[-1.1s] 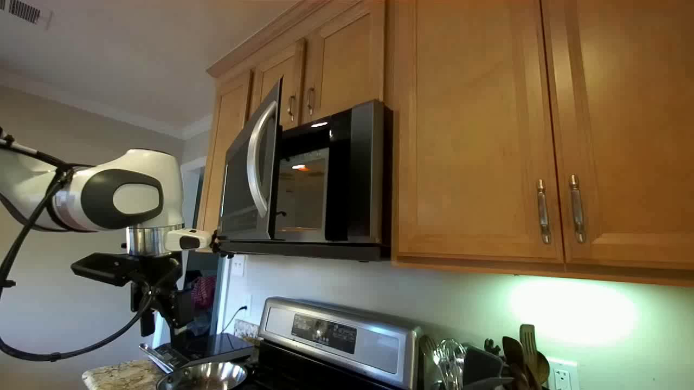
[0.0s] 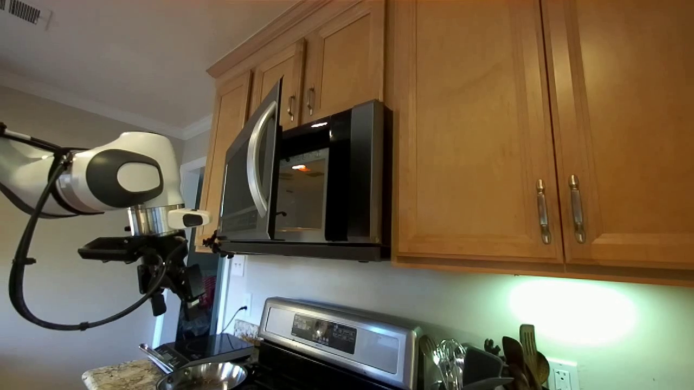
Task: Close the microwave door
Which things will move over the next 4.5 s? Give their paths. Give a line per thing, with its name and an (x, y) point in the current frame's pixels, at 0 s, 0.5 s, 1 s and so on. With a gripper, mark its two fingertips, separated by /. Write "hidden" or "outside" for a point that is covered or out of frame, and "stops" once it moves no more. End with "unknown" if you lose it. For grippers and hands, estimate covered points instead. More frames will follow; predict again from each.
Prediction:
stainless steel microwave door: (249, 175) (249, 175) (249, 175) (254, 176) (266, 178) (274, 180) (283, 182) stops
black robot gripper: (189, 313)/(195, 304) (207, 269)/(215, 263) (227, 228)/(236, 224) (254, 217)/(262, 216) (279, 219)/(286, 218) (303, 221)/(312, 221) (327, 223)/(337, 224) (339, 225)/(350, 226) (318, 236)/(329, 239) (270, 256)/(282, 259)

